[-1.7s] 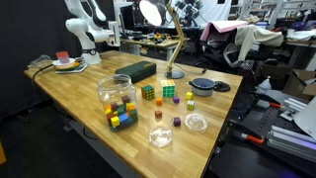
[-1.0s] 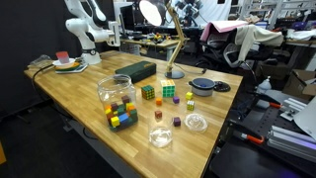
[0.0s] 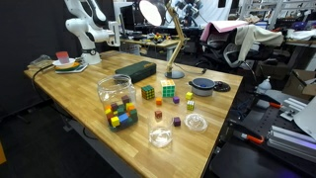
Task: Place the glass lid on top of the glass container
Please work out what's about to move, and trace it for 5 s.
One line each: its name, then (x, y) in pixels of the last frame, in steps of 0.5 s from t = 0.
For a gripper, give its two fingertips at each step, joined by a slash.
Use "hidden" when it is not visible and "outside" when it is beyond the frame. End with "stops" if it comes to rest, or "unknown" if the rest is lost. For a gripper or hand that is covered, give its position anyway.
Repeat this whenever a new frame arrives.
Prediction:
gripper: (233, 8)/(222, 7) (230, 22)/(220, 23) (230, 26)/(220, 27) (232, 59)/(224, 62) (231, 60)/(221, 63) (223, 84)/(214, 88) (221, 91)/(212, 96) (214, 94)/(204, 101) (207, 105)/(196, 114) (206, 105)/(195, 113) (206, 107)/(195, 117)

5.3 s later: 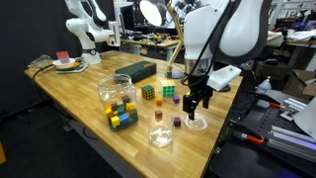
glass lid: (196, 122) (196, 122) (196, 122) (192, 124) (192, 123) (196, 112) (188, 96) (178, 100) (171, 103) (165, 104) (159, 108)
gripper: (204, 108)/(192, 118) (201, 113)/(188, 124) (197, 116)/(185, 124) (191, 118)/(187, 120) (192, 117)/(188, 120) (196, 107)/(192, 109) (187, 89)/(183, 91) (174, 92)/(170, 96) (173, 94)/(169, 99) (169, 95)/(165, 100) (155, 101)/(151, 107)

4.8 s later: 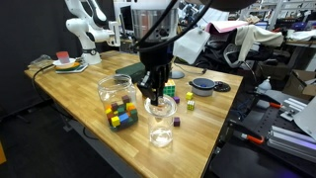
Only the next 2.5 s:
glass lid: (160, 106) (157, 110) (161, 112) (160, 116) (159, 121) (157, 124)
small glass container: (160, 130) (160, 130) (160, 130) (160, 132) (159, 135) (158, 136)
gripper: (158, 98)/(154, 103) (155, 103)/(151, 109) (159, 105)/(156, 111) (159, 111)/(156, 117) (155, 114)/(151, 119) (158, 115)/(149, 124)

